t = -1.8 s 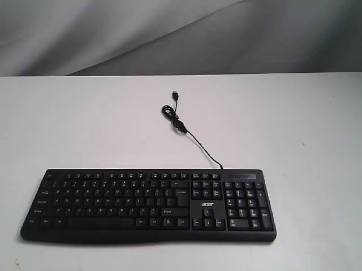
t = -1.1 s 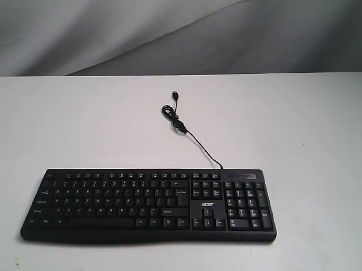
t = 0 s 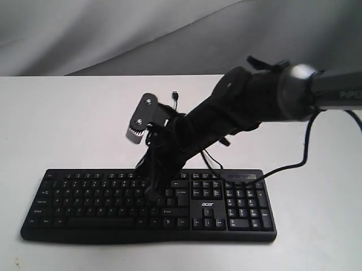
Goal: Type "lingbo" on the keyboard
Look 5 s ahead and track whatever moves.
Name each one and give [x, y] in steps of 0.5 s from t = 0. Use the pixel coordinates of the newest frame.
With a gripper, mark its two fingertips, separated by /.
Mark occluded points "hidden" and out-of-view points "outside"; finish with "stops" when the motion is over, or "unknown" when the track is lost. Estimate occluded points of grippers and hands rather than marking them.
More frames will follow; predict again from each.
robot's right gripper: [141, 168]/[141, 168] [129, 190]/[129, 190] [132, 196]/[132, 196] [133, 200]/[133, 200] [119, 181]/[119, 181] [117, 185]/[117, 185] [118, 184]/[118, 184] [120, 187]/[120, 187] [120, 186]/[120, 186] [98, 203]/[98, 203] [99, 205]/[99, 205]

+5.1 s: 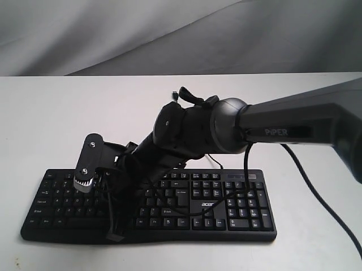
robot's right gripper: [99, 205]/[99, 205] [99, 205]/[99, 205] [102, 211]/[102, 211] [103, 208]/[103, 208] [100, 198]/[100, 198] [91, 199]/[91, 199] [91, 201]/[91, 201] [89, 202]/[89, 202] [91, 209]/[91, 209] stops

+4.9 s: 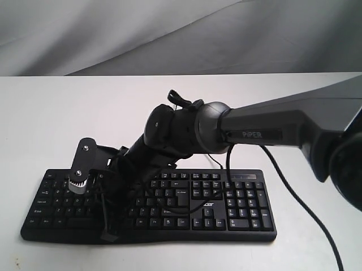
robot's right gripper: [93, 209]/[93, 209] [92, 185]/[92, 185] [125, 181]/[125, 181] [130, 188]/[130, 188] [130, 189]/[130, 189] [130, 190]/[130, 190] [121, 113]/[121, 113] outside outside stops

